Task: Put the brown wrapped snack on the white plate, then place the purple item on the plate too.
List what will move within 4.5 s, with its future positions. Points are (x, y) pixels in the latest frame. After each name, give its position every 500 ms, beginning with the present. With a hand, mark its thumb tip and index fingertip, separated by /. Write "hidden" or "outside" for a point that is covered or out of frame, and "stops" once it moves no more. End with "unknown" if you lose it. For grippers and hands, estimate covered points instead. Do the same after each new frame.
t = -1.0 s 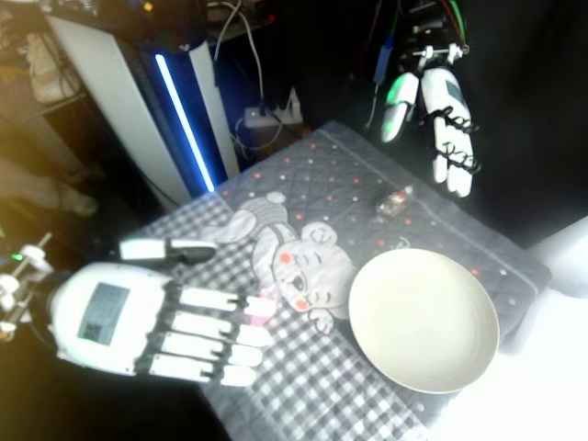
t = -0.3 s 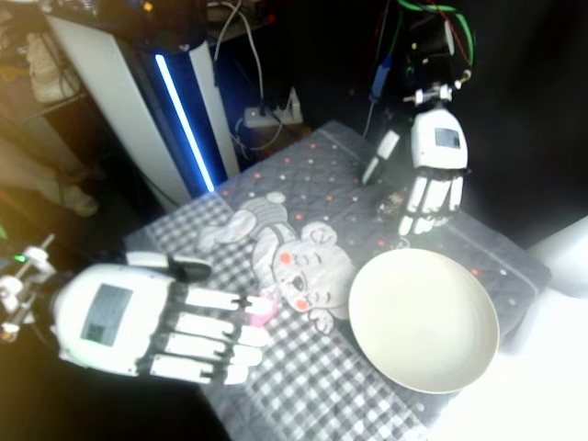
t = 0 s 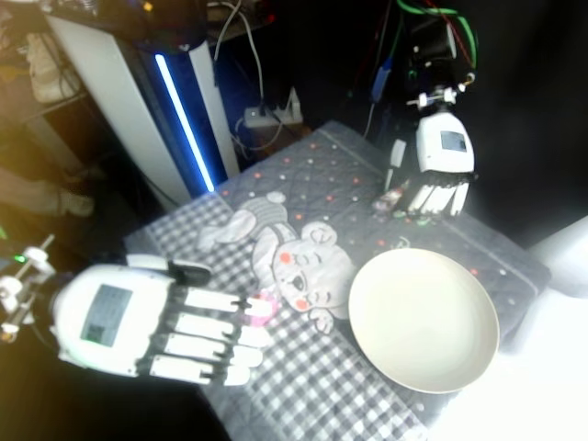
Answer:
brown wrapped snack: (390, 199) (411, 204) (445, 329) (447, 333) (447, 333) (447, 333) (447, 333) (447, 333) hidden (447, 333)
purple wrapped snack: (261, 308) (261, 308) (261, 308) (264, 304) (259, 301) (254, 297) hidden hidden hidden (383, 309)
left robot hand: (210, 275)/(271, 308) (210, 278)/(272, 311) (215, 272)/(277, 300) (219, 266)/(286, 284) (225, 277)/(277, 294) (231, 288)/(269, 304) (294, 282)/(327, 280) (404, 274)/(438, 266) (343, 220)/(477, 225) (224, 212)/(260, 242)
right robot hand: (385, 191)/(400, 214) (408, 192)/(424, 220) (385, 237)/(472, 308) (379, 193)/(444, 243) (372, 190)/(436, 239) (366, 187)/(429, 236) (358, 177)/(419, 224) (367, 145)/(443, 174) (371, 121)/(463, 148) (368, 111)/(458, 133)

